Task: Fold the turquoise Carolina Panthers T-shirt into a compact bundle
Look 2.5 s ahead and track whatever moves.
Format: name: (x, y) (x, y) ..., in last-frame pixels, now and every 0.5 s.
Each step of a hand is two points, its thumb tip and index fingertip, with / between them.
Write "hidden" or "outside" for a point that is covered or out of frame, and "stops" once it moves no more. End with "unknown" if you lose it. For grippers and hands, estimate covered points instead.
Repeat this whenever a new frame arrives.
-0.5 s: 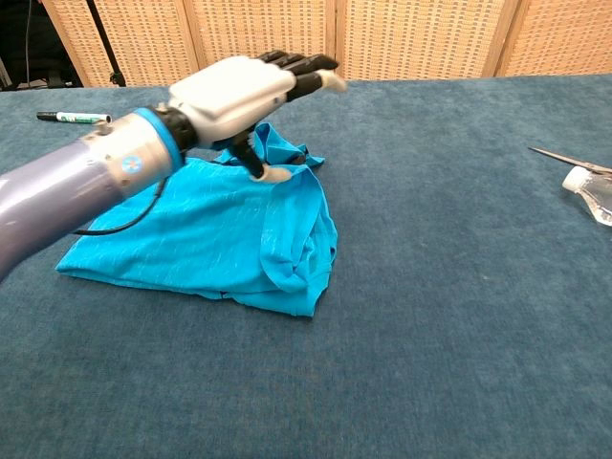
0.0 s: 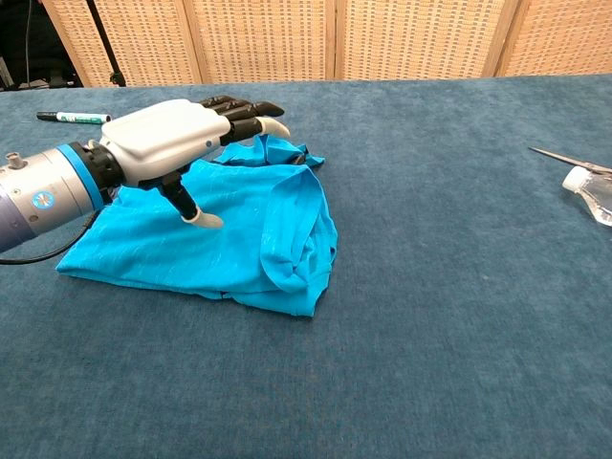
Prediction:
white and black robot hand: (221, 224)/(288, 135) (268, 232)/(329, 142) (295, 220)/(362, 132) (328, 214)/(388, 107) (236, 147)/(276, 27) outside

